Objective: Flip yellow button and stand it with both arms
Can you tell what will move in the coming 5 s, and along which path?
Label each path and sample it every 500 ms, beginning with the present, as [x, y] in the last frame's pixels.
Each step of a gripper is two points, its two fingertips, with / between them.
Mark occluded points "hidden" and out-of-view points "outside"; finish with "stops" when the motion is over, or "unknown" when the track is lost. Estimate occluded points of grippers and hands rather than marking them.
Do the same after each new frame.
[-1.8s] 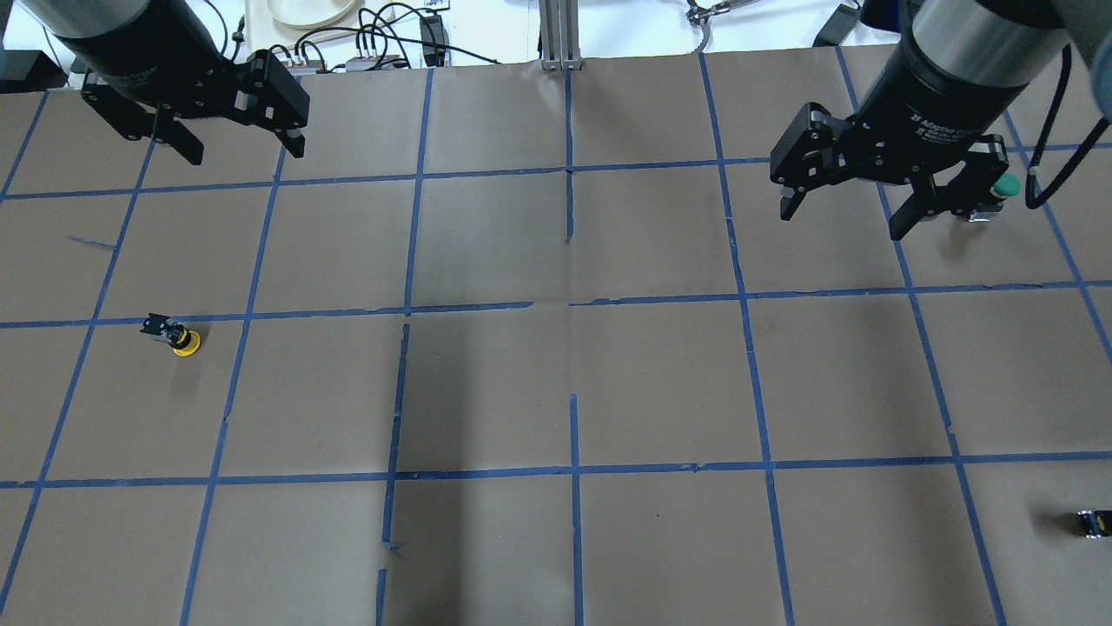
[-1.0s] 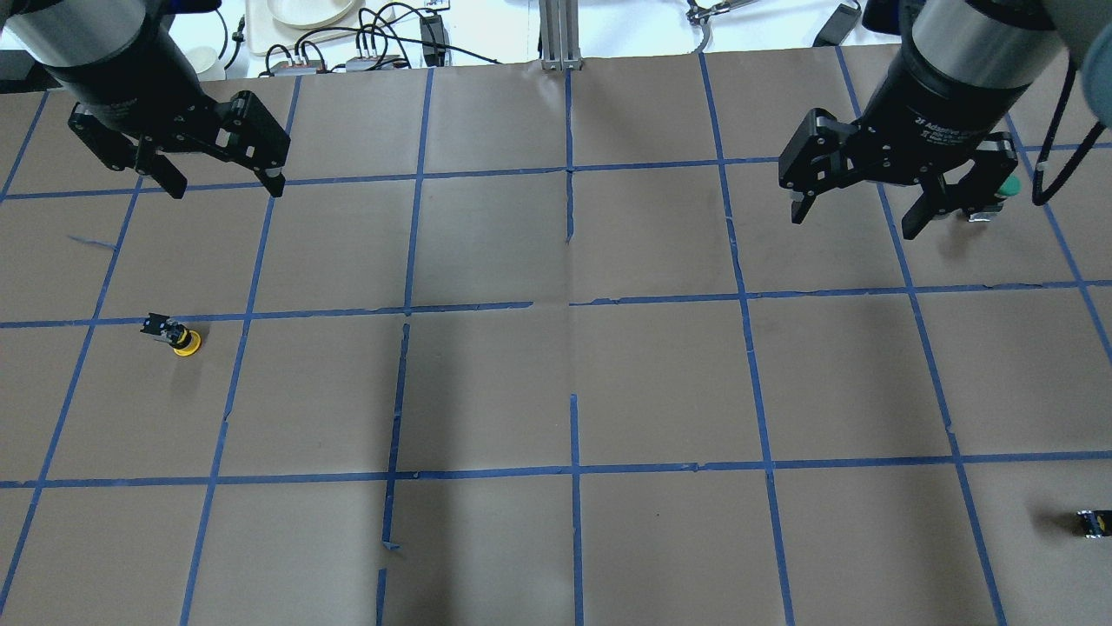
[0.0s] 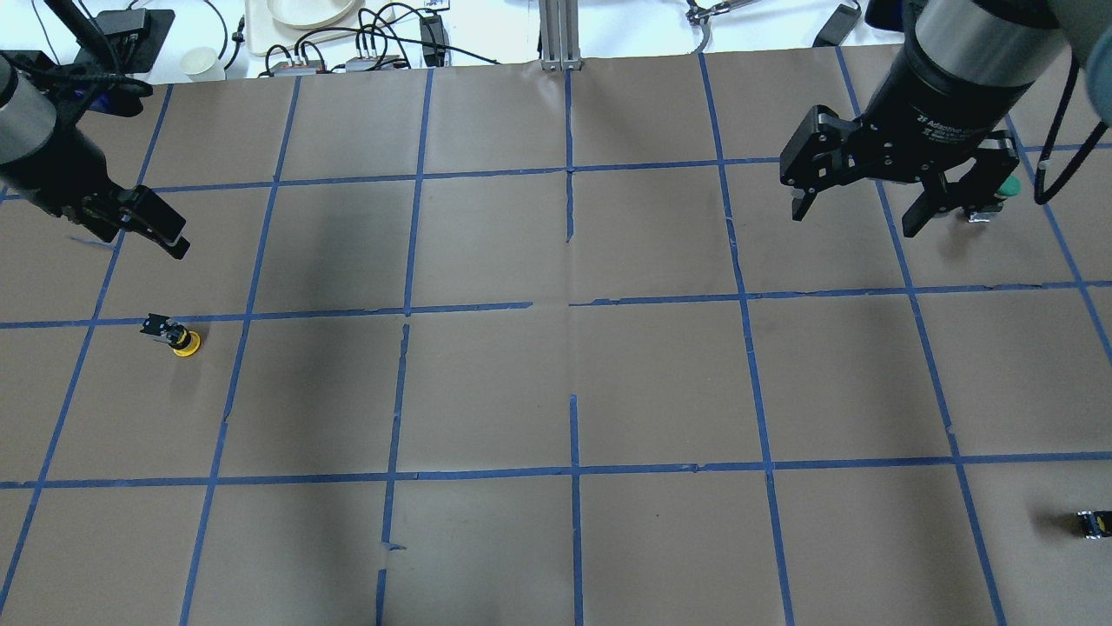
yellow push button: [172, 336] [172, 336] [172, 336] [172, 336] [172, 336] [172, 336] [173, 333] [199, 320] [282, 292] [378, 260] [450, 219]
robot's left gripper: [111, 239]/[175, 256] [111, 273]/[163, 296] [115, 312]/[166, 327] [131, 327]/[180, 339] [135, 323]/[175, 333] [140, 318]/[178, 328] [151, 316]/[179, 323] [152, 307]/[175, 314] [229, 278]/[253, 283] [352, 244]/[373, 242] [446, 199]/[462, 182]
robot's right gripper: [799, 212]/[899, 228] [797, 210]/[897, 227] [798, 209]/[899, 226] [799, 209]/[900, 225] [800, 209]/[901, 225] [801, 211]/[902, 227] [801, 206]/[901, 225] [802, 199]/[899, 230] [780, 182]/[870, 228] [722, 147]/[791, 218] [701, 109]/[753, 198]

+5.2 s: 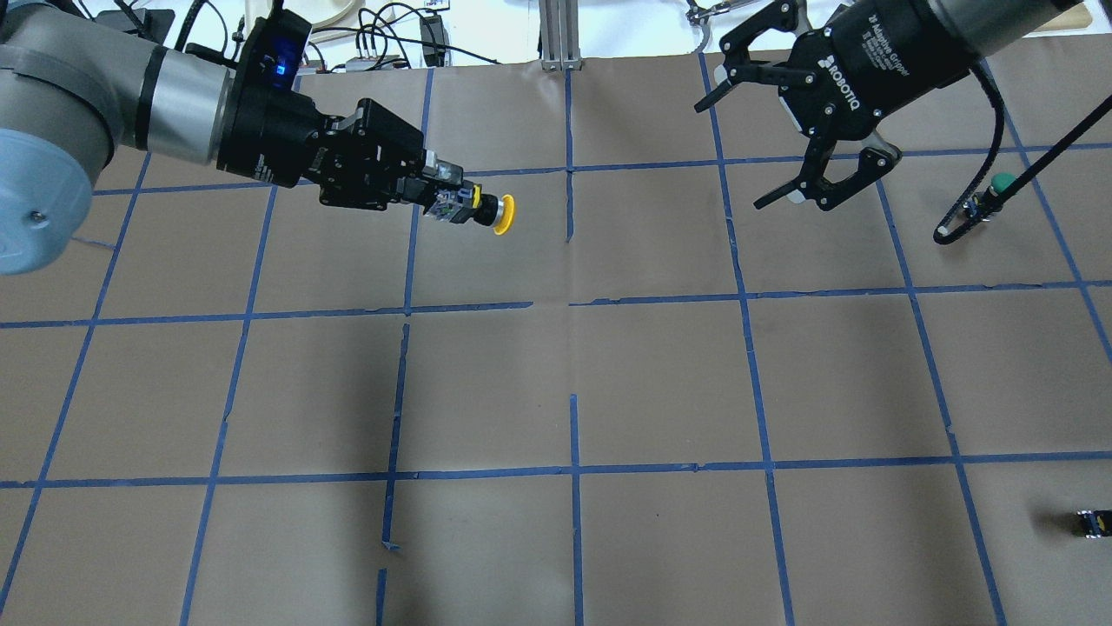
yellow push button: [471, 205] [512, 148] [544, 97] [545, 92] [546, 92] [546, 93] [547, 91] [549, 86] [559, 76] [644, 67] [763, 155]
robot's left gripper: [463, 179]/[477, 156] [502, 146]/[512, 113] [517, 106]/[525, 69] [520, 98]/[525, 59] [520, 99]/[526, 61] [520, 101]/[526, 63] [519, 100]/[525, 61] [518, 99]/[524, 56] [500, 118]/[511, 24] [471, 165]/[504, 93] [385, 222]/[444, 185]
robot's right gripper: [696, 88]/[740, 185] [659, 70]/[694, 176] [630, 65]/[660, 172] [597, 51]/[624, 161] [575, 35]/[598, 147] [567, 46]/[587, 147] [562, 70]/[573, 128] [561, 75]/[571, 124] [575, 64]/[584, 112] [672, 50]/[681, 96] [762, 126]/[781, 161]

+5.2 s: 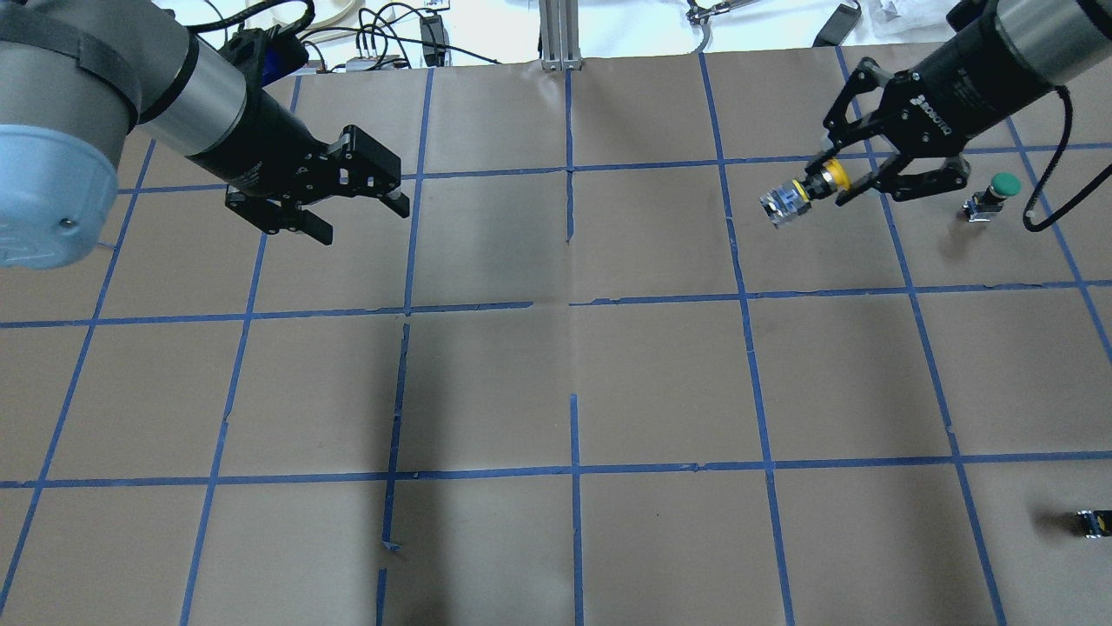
yellow push button: [804, 191] [941, 275] [1014, 298] [1028, 304] [1044, 319] [1042, 328] [1036, 333] stops
robot's left gripper: [347, 232]/[414, 204] [277, 238]/[361, 232] [257, 210]/[346, 211] [252, 216]/[341, 217] [253, 220]/[342, 219] [256, 227]/[344, 226] [256, 227]/[344, 227] [257, 229]/[344, 228] [255, 227]/[343, 226] stops
robot's right gripper: [803, 164]/[827, 193] [934, 254]/[968, 273] [1011, 277]/[1046, 295] [1031, 284]/[1064, 301] [1053, 295]/[1085, 312] [1049, 301]/[1079, 318] [1041, 307]/[1071, 325] [1029, 292]/[1093, 327] [1018, 281]/[1095, 316] [979, 222]/[1064, 256] [848, 201]/[942, 225]

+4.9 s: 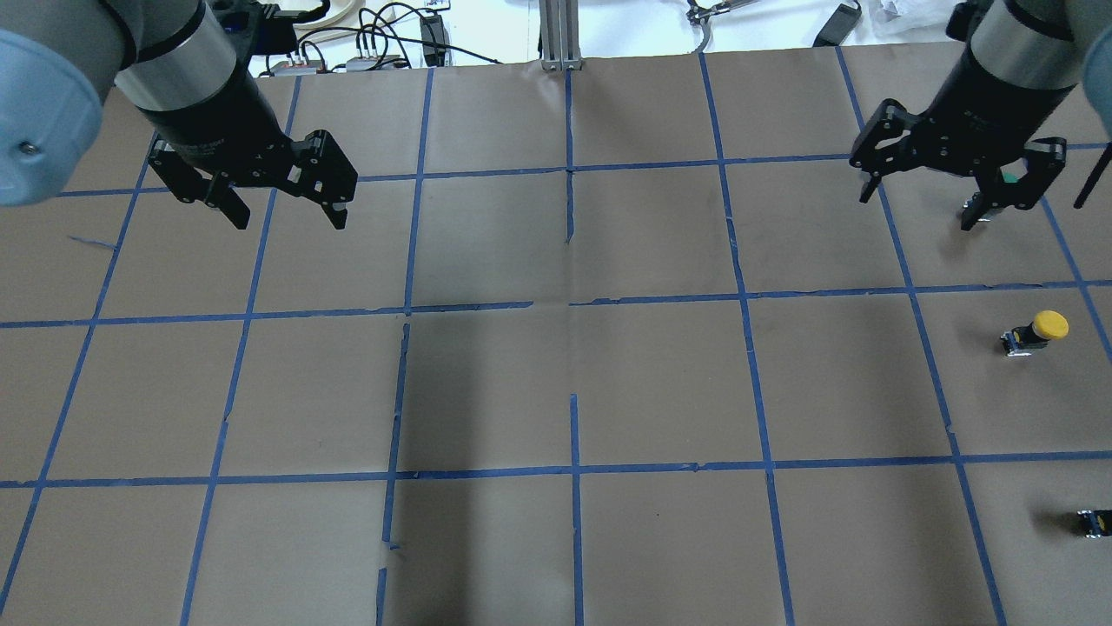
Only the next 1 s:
robot's right gripper: [872, 197]/[964, 223] [803, 227]/[901, 249] [797, 245]/[898, 265]

